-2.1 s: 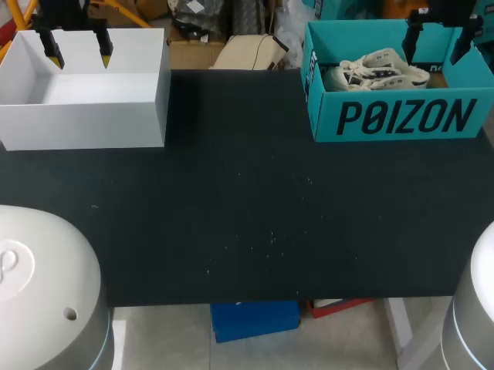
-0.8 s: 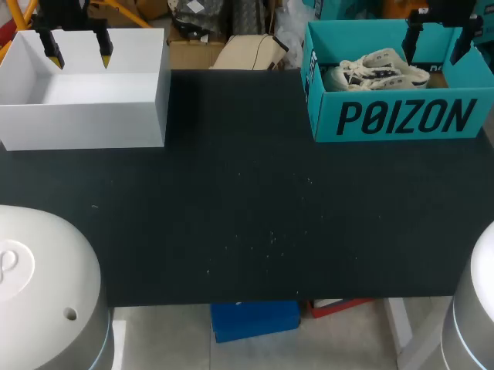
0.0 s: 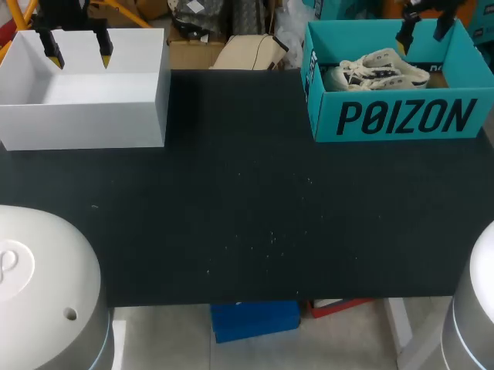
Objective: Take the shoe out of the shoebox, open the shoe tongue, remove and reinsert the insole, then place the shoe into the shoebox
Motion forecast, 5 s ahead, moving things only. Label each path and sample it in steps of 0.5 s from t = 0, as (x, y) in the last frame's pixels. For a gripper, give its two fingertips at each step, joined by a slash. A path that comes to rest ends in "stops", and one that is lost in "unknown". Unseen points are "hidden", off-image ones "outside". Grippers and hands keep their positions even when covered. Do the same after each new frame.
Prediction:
black and white canvas sneaker: (381, 92) (381, 92) (381, 92) (381, 92) (381, 92) (381, 92) (381, 92) (386, 92) (401, 76) (402, 51) (371, 65)
white insole: hidden hidden hidden hidden hidden hidden hidden hidden (407, 79) (407, 53) (376, 68)
robot's right gripper: (404, 53)/(434, 40) (410, 56)/(426, 33) (419, 65)/(418, 39) (404, 60)/(403, 46) (402, 82)/(401, 71) (399, 85)/(398, 76) (392, 96)/(391, 89) (388, 96)/(388, 96) (403, 67)/(403, 66) (404, 35)/(404, 35) (375, 41)/(375, 40)

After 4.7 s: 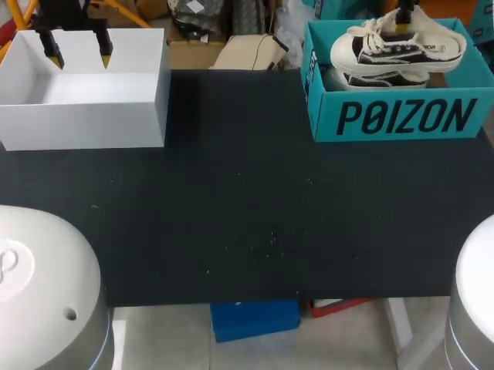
black and white canvas sneaker: (398, 46) (352, 78) (279, 159) (253, 168) (241, 177) (234, 184) stops
white insole: (404, 49) (358, 80) (286, 161) (259, 170) (246, 179) (240, 186) stops
robot's right gripper: (398, 32)/(398, 32) (349, 64)/(349, 64) (280, 144)/(280, 143) (254, 155)/(254, 154) (235, 170)/(235, 169) (235, 172)/(235, 171) (239, 171)/(240, 158) (240, 159)/(241, 128) (264, 160)/(261, 128) (268, 161)/(264, 129) (268, 162)/(265, 130)

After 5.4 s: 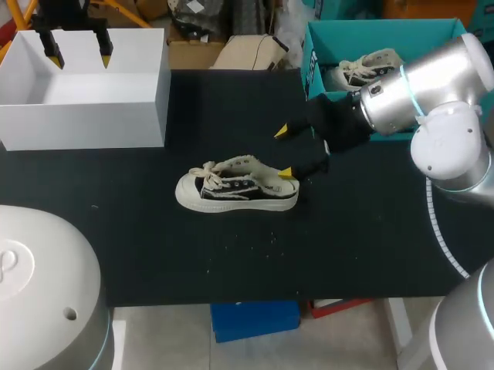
robot's left gripper: (63, 65)/(103, 65) (63, 65)/(103, 65) (63, 65)/(103, 65) (63, 65)/(103, 65) (63, 65)/(103, 65) (63, 65)/(103, 65) (99, 75)/(140, 80) (150, 104)/(193, 111) (158, 109)/(200, 116) (174, 113)/(215, 122) (207, 143)/(247, 152)
robot's right gripper: (277, 174)/(275, 142) (281, 190)/(281, 160) (283, 198)/(283, 169) (280, 203)/(281, 175) (276, 208)/(278, 180) stops

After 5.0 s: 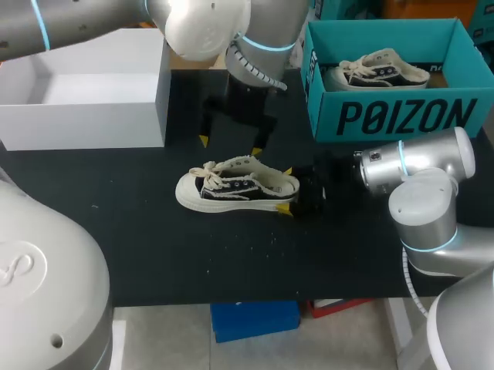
robot's left gripper: (207, 143)/(247, 152) (222, 166)/(259, 178) (222, 173)/(256, 187) (230, 177)/(245, 184) (241, 174)/(242, 174) (237, 162)/(237, 162) (213, 160)/(214, 161) (194, 167)/(195, 167) (169, 167)/(187, 173) (143, 172)/(182, 181) (139, 180)/(178, 188)

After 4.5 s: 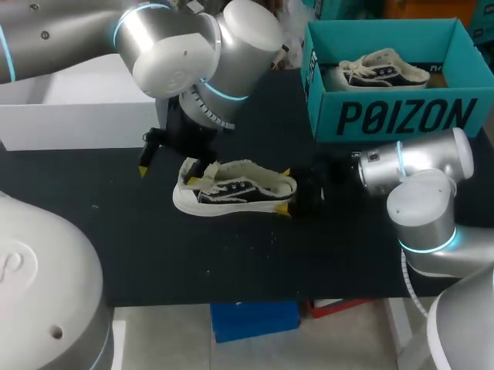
robot's left gripper: (143, 172)/(182, 181) (139, 180)/(178, 188) (173, 145)/(203, 158) (225, 138)/(226, 139) (232, 138)/(232, 138) (233, 142)/(233, 142) (240, 142)/(240, 142) (243, 147)/(243, 147) (245, 163)/(245, 163) (251, 181)/(251, 181) (252, 186)/(252, 186)

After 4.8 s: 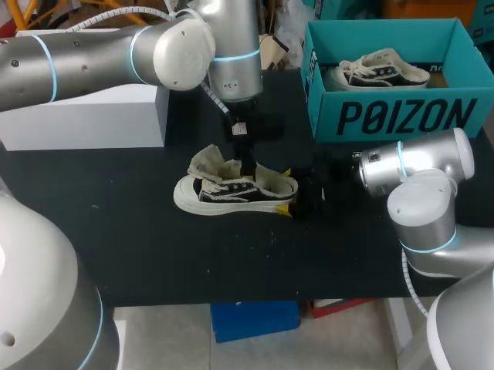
robot's left gripper: (252, 187)/(252, 187) (250, 184)/(250, 184) (246, 191)/(246, 191) (249, 202)/(249, 202) (250, 205)/(250, 205) (250, 202)/(250, 207) (246, 199)/(246, 207) (239, 198)/(240, 209) (235, 193)/(236, 204) (233, 190)/(234, 199) (234, 196)/(234, 197)

